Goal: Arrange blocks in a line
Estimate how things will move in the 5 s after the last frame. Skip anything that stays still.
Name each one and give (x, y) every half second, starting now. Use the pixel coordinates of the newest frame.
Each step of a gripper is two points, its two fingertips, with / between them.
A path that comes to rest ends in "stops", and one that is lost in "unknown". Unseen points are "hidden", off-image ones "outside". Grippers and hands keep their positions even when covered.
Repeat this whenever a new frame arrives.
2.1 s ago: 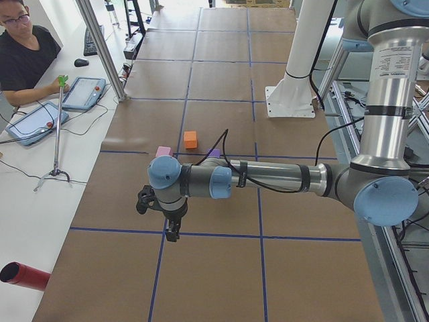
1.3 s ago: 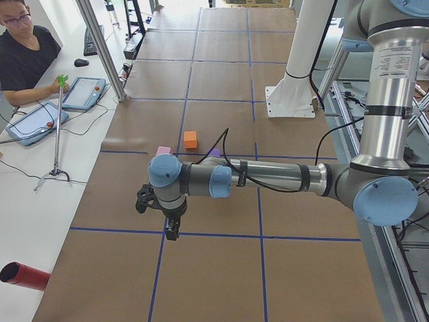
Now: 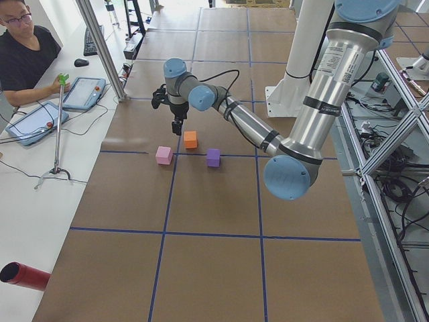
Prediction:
orange block: (190, 140) (190, 140) (190, 140) (190, 140) (190, 140) (190, 140) (190, 140) (190, 140) (190, 138) (189, 134) (187, 129)
robot's left gripper: (179, 135)/(185, 120) (183, 137)/(187, 124) (187, 140)/(189, 127) (191, 141)/(192, 128) (194, 143)/(194, 130) (195, 146)/(195, 133) (194, 147)/(194, 134) (192, 147)/(192, 135) (191, 148)/(191, 136) (190, 145)/(190, 136) (187, 134)/(187, 126)

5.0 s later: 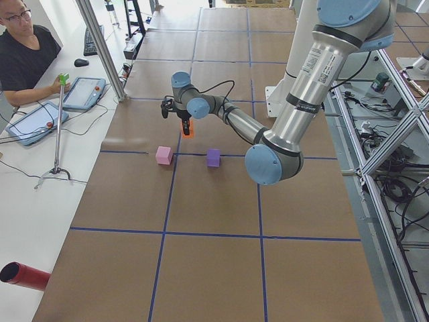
orange block: (188, 129) (182, 125) (176, 121) (173, 128) (177, 135) (183, 139) (187, 144) (188, 150) (188, 154) stops
robot's left gripper: (187, 135)/(187, 127) (185, 123)/(186, 115) (174, 123)/(176, 115) (174, 135)/(176, 126) (173, 144)/(175, 135) (184, 147)/(185, 138) (187, 150)/(188, 141) (187, 156)/(189, 148) (188, 161)/(189, 153) stops

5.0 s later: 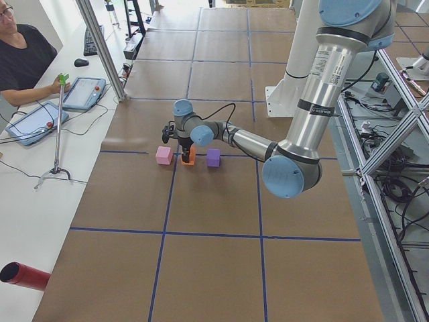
robot's left gripper: (187, 163)/(189, 152) (187, 163)/(189, 149) (188, 157)/(191, 144) (179, 153)/(184, 140) (160, 190)/(169, 173) (183, 258)/(191, 234) (187, 268)/(195, 243) (182, 261)/(192, 236) (180, 258)/(190, 234) (176, 250)/(187, 226) (184, 248)/(193, 223)

